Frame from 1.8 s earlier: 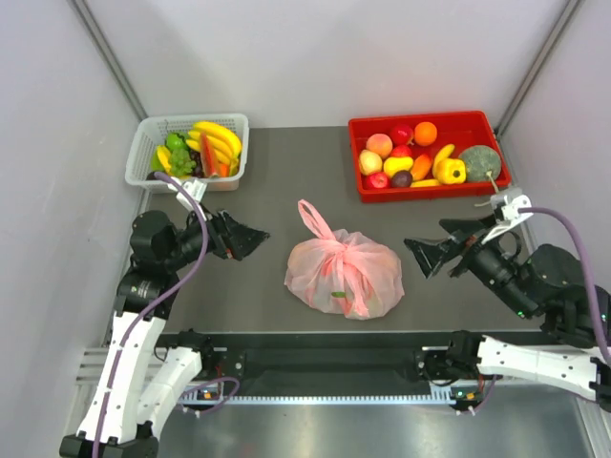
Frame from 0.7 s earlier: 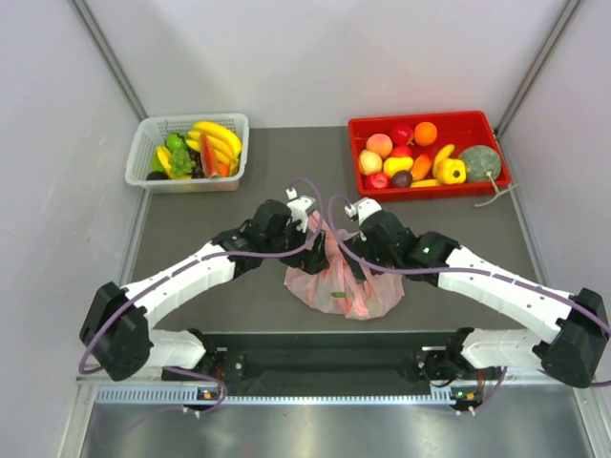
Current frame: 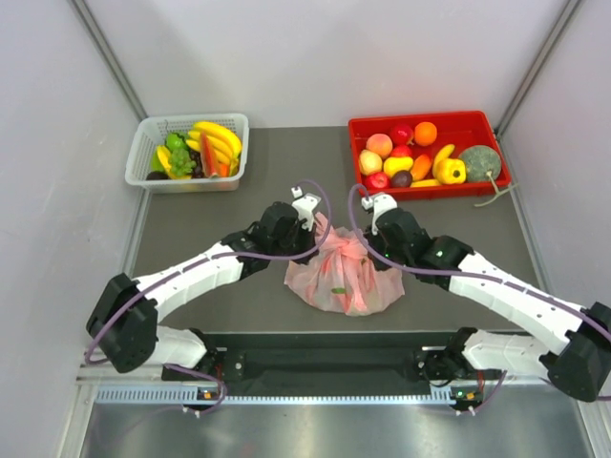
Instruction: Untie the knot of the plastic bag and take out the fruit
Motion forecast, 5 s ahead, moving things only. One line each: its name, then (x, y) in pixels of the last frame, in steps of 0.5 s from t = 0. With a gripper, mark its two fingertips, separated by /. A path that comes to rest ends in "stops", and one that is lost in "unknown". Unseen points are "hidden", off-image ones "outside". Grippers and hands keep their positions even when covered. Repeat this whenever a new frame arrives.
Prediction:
pink plastic bag: (344, 270) (351, 261) (347, 263) (344, 261) (348, 260) (342, 265) (337, 269) (334, 270) (333, 263) (332, 220) (333, 226)
small pineapple: hidden hidden hidden hidden hidden hidden hidden (361, 258) hidden hidden (340, 246)
tan longan bunch with leaves: hidden hidden hidden hidden hidden hidden hidden hidden hidden (344, 226) (322, 243)
robot's left gripper: (317, 251)/(317, 251) (281, 239)/(281, 239) (285, 243)/(285, 243) (290, 240)/(290, 240) (275, 232)/(275, 232) (258, 223)/(290, 229) (304, 217)/(331, 234) (320, 228)/(340, 247) (326, 220)/(326, 220) (314, 164)/(314, 164) (308, 211)/(308, 211)
robot's right gripper: (370, 254)/(371, 253) (423, 247)/(424, 248) (379, 253)/(405, 243) (363, 253)/(375, 246) (433, 231)/(434, 231) (426, 245)/(426, 245) (406, 244)/(406, 244) (402, 246)/(402, 246) (402, 245)/(402, 245) (398, 232)/(398, 232) (395, 235)/(396, 235)

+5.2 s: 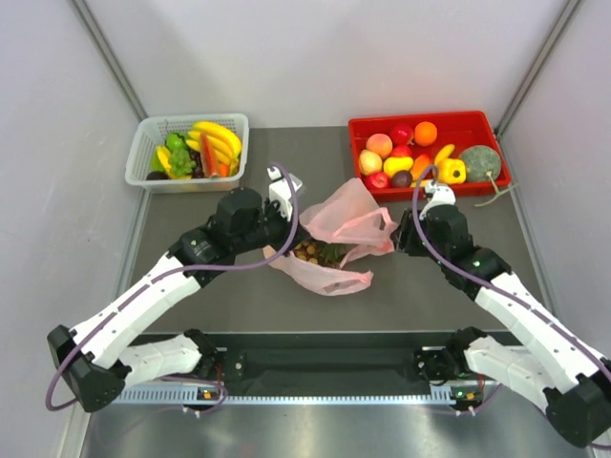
pink plastic bag: (334, 239) (339, 248) (341, 253) (340, 255) (338, 255) (338, 254) (336, 252) stops
tan longan bunch with leaves: (309, 253) (320, 259) hidden hidden hidden (328, 268) stops
robot's left gripper: (310, 234)/(310, 234) (311, 247)/(311, 247) (336, 240)/(338, 241) (332, 232)/(333, 232) (322, 237)/(322, 237) (323, 237)/(323, 237) (331, 244)/(331, 244) (326, 244)/(326, 244) stops
robot's right gripper: (393, 234)/(407, 235) (393, 252)/(417, 242) (366, 274)/(367, 272) (317, 293)/(317, 292) (309, 293)/(309, 293) (380, 248)/(380, 248) (382, 249)/(402, 249) (334, 279)/(356, 273) (331, 261)/(355, 270) (340, 260)/(341, 260) (345, 277)/(345, 277)

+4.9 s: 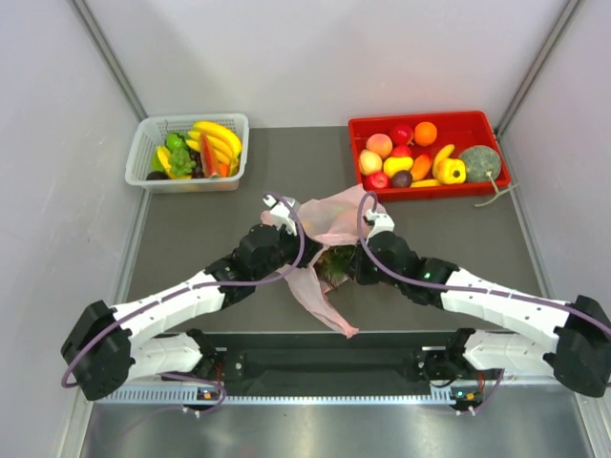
small pineapple: (340, 251) (345, 280) (373, 251) (378, 218) (402, 169) (434, 137) (445, 129) (457, 132) (456, 138) (451, 141) (451, 141)
tan longan bunch with leaves: (328, 270) (329, 273) (343, 279) (389, 308) (412, 323) stops
robot's left gripper: (321, 245)/(321, 245) (321, 241)/(321, 241) (319, 241)/(319, 241) (320, 242)/(320, 242) (320, 242)/(320, 242) (322, 244)/(322, 244) (321, 247)/(321, 247) (319, 251)/(319, 251) (315, 250)/(315, 250) (308, 246)/(308, 246) (298, 241)/(298, 241)
robot's right gripper: (345, 269)/(345, 269) (360, 307)/(360, 307) (382, 316)/(382, 315) (374, 249)/(374, 249) (406, 201)/(406, 201) (435, 142)/(435, 142) (430, 135)/(430, 136) (447, 132)/(461, 137) (444, 149)/(475, 159) (424, 241)/(461, 244) (392, 303)/(425, 292)

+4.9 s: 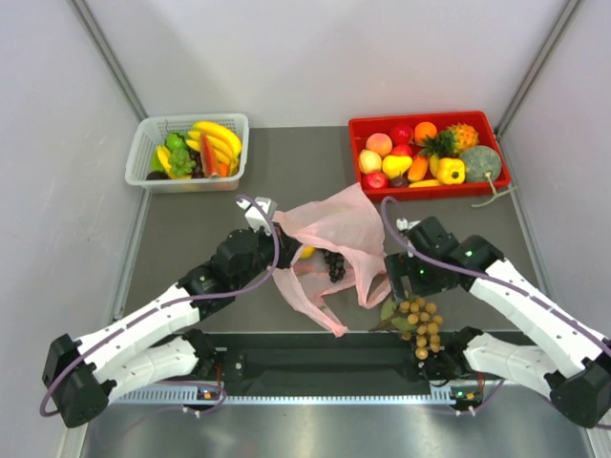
tan longan bunch with leaves: (412, 323) (410, 323) (408, 323) (406, 297) (413, 232) (421, 166) (419, 162) (416, 171) stops
robot's left gripper: (300, 241)/(300, 241) (289, 239)/(289, 239) (288, 240)/(288, 240) (287, 243)/(287, 243) (287, 239)/(287, 239) (289, 237)/(289, 237) (294, 239)/(294, 239) (306, 244)/(306, 244) (310, 247)/(310, 247) (312, 246)/(312, 246) (309, 255)/(309, 255)
robot's right gripper: (394, 298)/(428, 289) (402, 316)/(438, 307) (397, 313)/(433, 311) (411, 293)/(418, 294) (443, 235)/(449, 236) (446, 119)/(452, 121) (408, 128)/(437, 136) (408, 139)/(446, 142) (345, 270)/(346, 269) (321, 285)/(335, 277) (320, 271)/(345, 262)

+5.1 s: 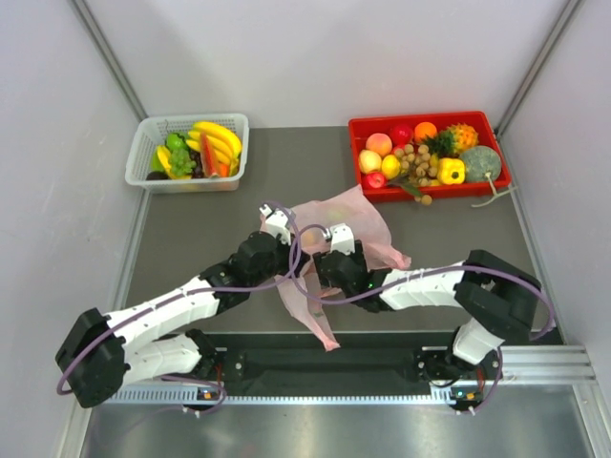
black grape bunch: hidden hidden hidden (340, 291) (362, 222) (384, 151) (389, 137) (388, 156) stops
robot's left gripper: (309, 256)/(309, 256) (305, 260)/(305, 260) (303, 256)/(303, 256) (307, 239)/(307, 239) (306, 247)/(306, 247) (305, 248)/(305, 248) (304, 252)/(304, 252) (304, 253)/(304, 253) (304, 251)/(304, 251) (299, 247)/(299, 247) (287, 254)/(287, 254)
robot's right gripper: (323, 268)/(347, 260) (325, 259)/(335, 257) (333, 263)/(341, 259) (337, 291)/(341, 285) (359, 227)/(365, 219) (388, 132)/(397, 132) (389, 119)/(397, 118) (382, 125)/(416, 121) (339, 234)/(349, 226) (315, 285)/(315, 285) (297, 273)/(322, 261)

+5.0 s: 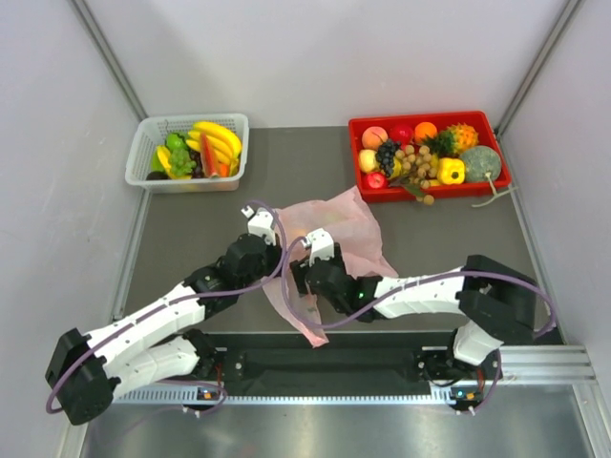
pink plastic bag: (327, 258) (319, 251) (319, 248) (317, 247) (316, 247) (315, 248) (316, 251) (318, 252) (319, 248) (314, 249) (310, 246)
robot's left gripper: (286, 254)/(286, 254) (277, 259)/(277, 259) (270, 258)/(285, 258) (254, 206)/(288, 202) (275, 207)/(305, 208) (291, 211)/(291, 211) (295, 213)/(295, 213) (296, 216)/(296, 216) (295, 219)/(295, 219) (287, 242)/(287, 242) (275, 237)/(275, 237)
robot's right gripper: (297, 273)/(322, 261) (288, 259)/(317, 248) (287, 259)/(315, 248) (311, 268)/(339, 253) (322, 287)/(347, 269) (321, 287)/(346, 269) (319, 281)/(346, 264) (305, 276)/(332, 260) (315, 261)/(346, 248) (314, 246)/(345, 236) (300, 248)/(329, 235)

